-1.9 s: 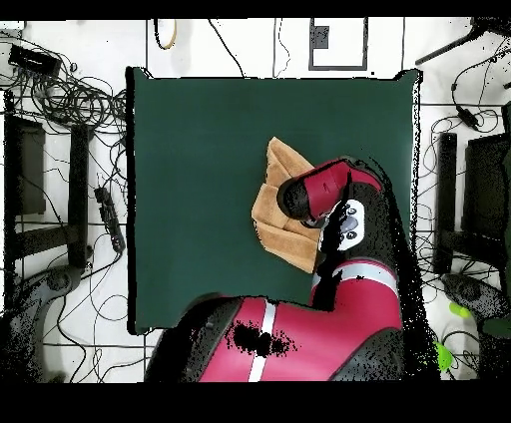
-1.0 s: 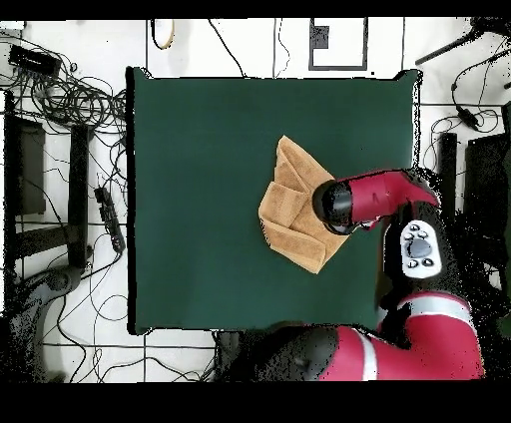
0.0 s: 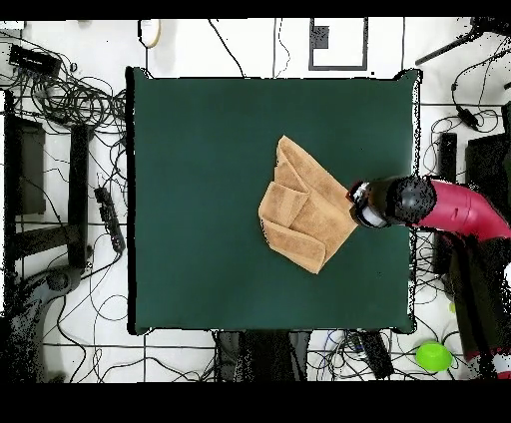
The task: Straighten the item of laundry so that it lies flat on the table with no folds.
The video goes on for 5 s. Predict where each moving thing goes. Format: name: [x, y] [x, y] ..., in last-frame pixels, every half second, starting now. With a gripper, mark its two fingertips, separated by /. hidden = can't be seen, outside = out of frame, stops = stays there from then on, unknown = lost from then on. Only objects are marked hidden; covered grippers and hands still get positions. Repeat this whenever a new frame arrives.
gripper: [360, 201]/[360, 201] [330, 200]/[330, 200] [295, 205]/[295, 205] [275, 220]/[275, 220] [272, 234]/[272, 234] [281, 231]/[281, 231] [289, 227]/[289, 227] [302, 217]/[302, 217] [307, 210]/[307, 210] [301, 209]/[301, 209] [293, 209]/[293, 209]

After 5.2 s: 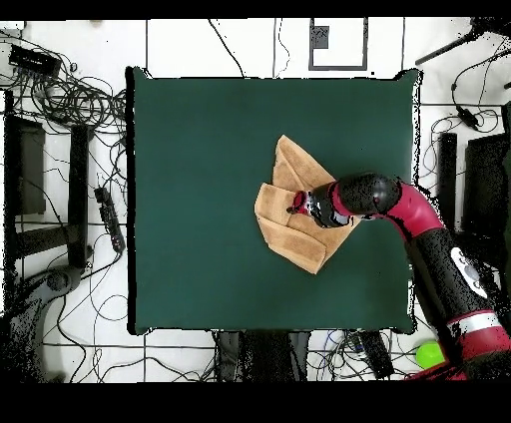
gripper: [289, 209]/[289, 209] [283, 210]/[283, 210] [284, 212]/[284, 212] [280, 216]/[280, 216] [267, 237]/[267, 237] [261, 242]/[261, 242] [266, 238]/[266, 238] [274, 234]/[274, 234] [278, 233]/[278, 233] [288, 232]/[288, 232] [303, 227]/[303, 227]

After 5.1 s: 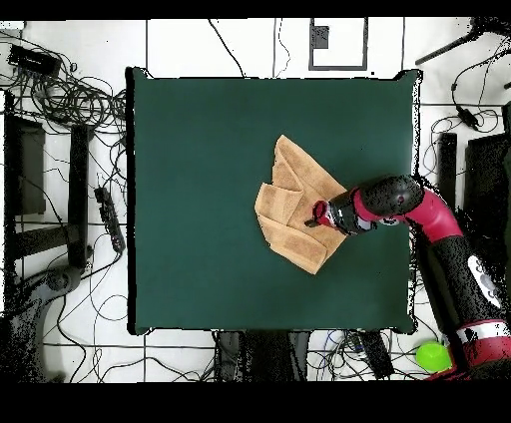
tan towel: [303, 208] [303, 208] [303, 208] [303, 208] [303, 208] [302, 208] [301, 208] [299, 209] [293, 211] [289, 213] [286, 214]
gripper: [308, 222]/[308, 222] [307, 221]/[307, 221] [301, 219]/[301, 219] [291, 221]/[291, 221] [288, 223]/[288, 223] [288, 222]/[288, 222] [287, 222]/[287, 222] [284, 222]/[284, 222] [273, 224]/[273, 224] [267, 226]/[267, 226] [259, 228]/[259, 228]

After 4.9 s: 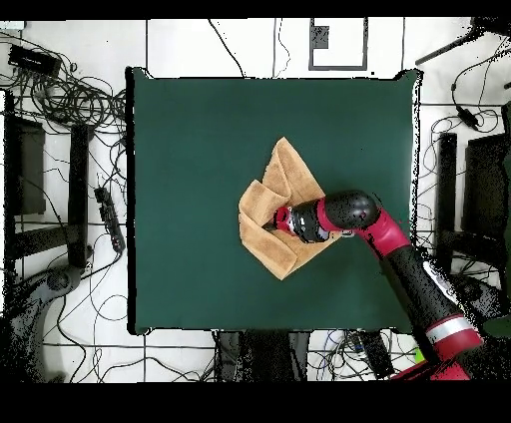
tan towel: [287, 213] [283, 215] [279, 218] [274, 224] [273, 228] stops
gripper: [262, 227]/[262, 227] [255, 233]/[255, 233] [240, 246]/[240, 246] [229, 261]/[229, 261] [221, 280]/[221, 280] [221, 290]/[221, 290] [233, 280]/[233, 280] [253, 262]/[253, 262] [258, 251]/[258, 251] [260, 249]/[260, 249] [255, 234]/[255, 234]

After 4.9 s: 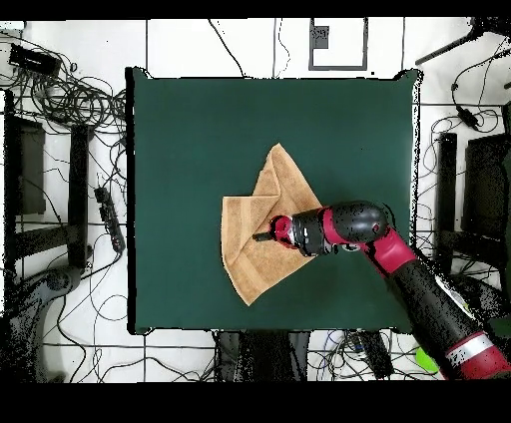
tan towel: [273, 228] [273, 228] [273, 228] [273, 228] [273, 227] [272, 226] [268, 223] [255, 212] [252, 208] [248, 204] [250, 204]
gripper: [256, 237]/[256, 237] [247, 217]/[247, 217] [239, 205]/[239, 205] [235, 201]/[235, 201] [236, 200]/[236, 200] [233, 198]/[233, 198] [224, 191]/[224, 191] [198, 175]/[198, 175] [184, 162]/[184, 162] [184, 163]/[184, 163] [192, 165]/[192, 165]

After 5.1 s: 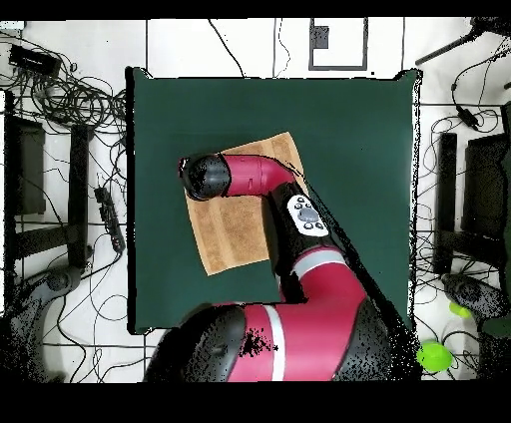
tan towel: [250, 204] [255, 203] [251, 203] [251, 203] [251, 203] [251, 203] [251, 203] [251, 203] [252, 200] [255, 197] [259, 192]
gripper: [198, 166]/[198, 166] [230, 164]/[230, 164] [249, 150]/[249, 150] [261, 157]/[261, 157] [258, 164]/[258, 164] [253, 177]/[253, 177] [264, 181]/[264, 181] [292, 170]/[292, 170] [303, 161]/[303, 161] [306, 156]/[306, 156] [309, 148]/[309, 148]

